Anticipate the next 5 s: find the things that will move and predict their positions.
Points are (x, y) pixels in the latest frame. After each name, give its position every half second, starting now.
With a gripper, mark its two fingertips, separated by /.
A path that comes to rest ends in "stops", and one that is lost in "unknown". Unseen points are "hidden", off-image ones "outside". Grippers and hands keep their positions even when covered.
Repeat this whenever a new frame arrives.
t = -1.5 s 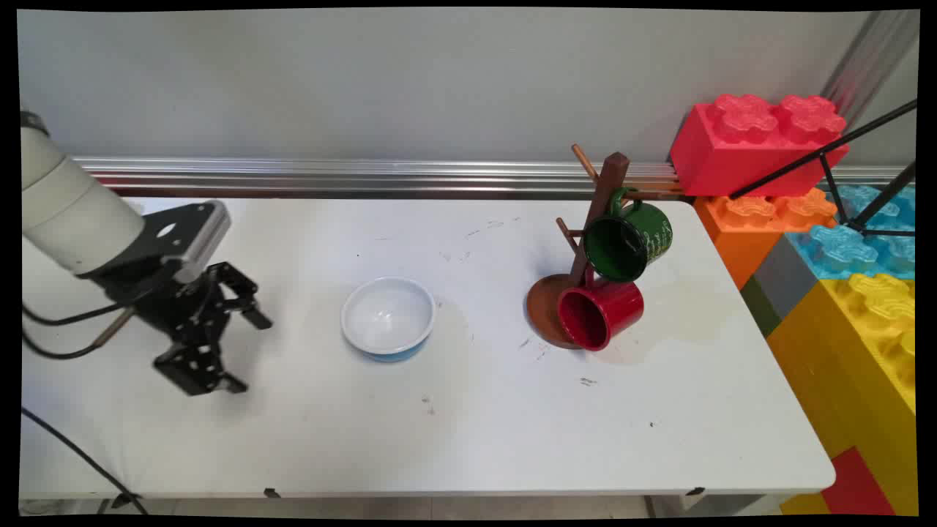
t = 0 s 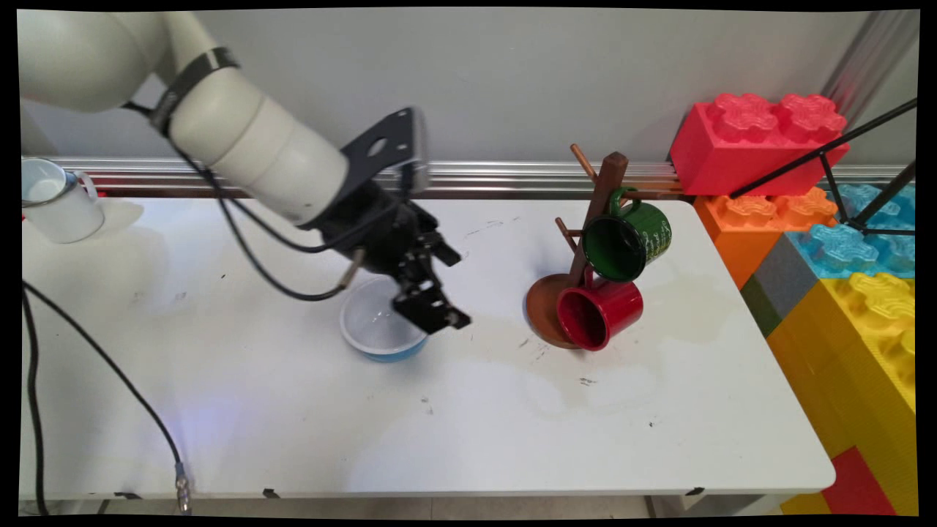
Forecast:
black robot gripper: (467, 322)/(457, 261) (531, 317)/(517, 256) (595, 312)/(578, 252) (643, 307)/(617, 249) (688, 302)/(653, 246) (696, 284)/(658, 232) (703, 274)/(664, 224) (708, 269)/(668, 220) (711, 264)/(670, 216) (692, 259)/(656, 214) (685, 262)/(649, 216)

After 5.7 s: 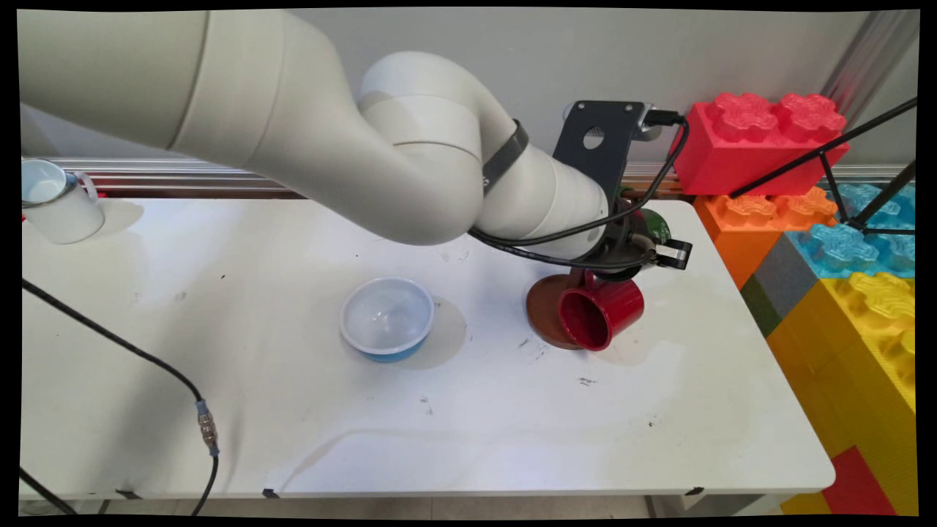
green mug: (628, 242) (641, 241) (655, 238) (670, 235) (675, 248) (670, 262) (639, 280) (599, 295) (556, 307) (526, 310) (497, 310)
black robot gripper: (681, 263)/(650, 224) (694, 262)/(663, 223) (709, 259)/(678, 221) (724, 258)/(693, 219) (726, 272)/(697, 232) (716, 288)/(690, 246) (674, 309)/(656, 265) (616, 329)/(611, 281) (552, 346)/(560, 294) (511, 353)/(524, 299) (474, 358)/(489, 303)

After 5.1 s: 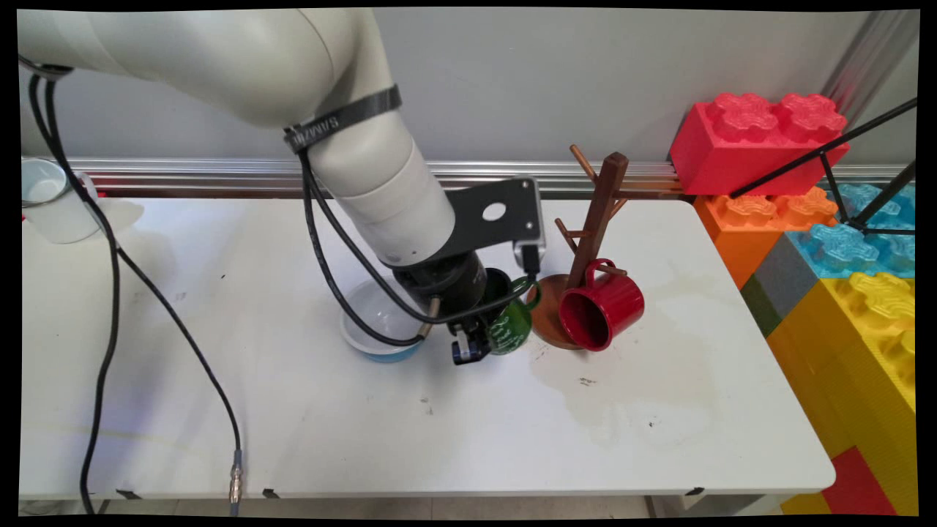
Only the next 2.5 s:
black robot gripper: (468, 359)/(485, 303) (468, 360)/(483, 306) (467, 362)/(481, 309) (467, 364)/(480, 313) (468, 370)/(480, 320) (468, 372)/(480, 322)

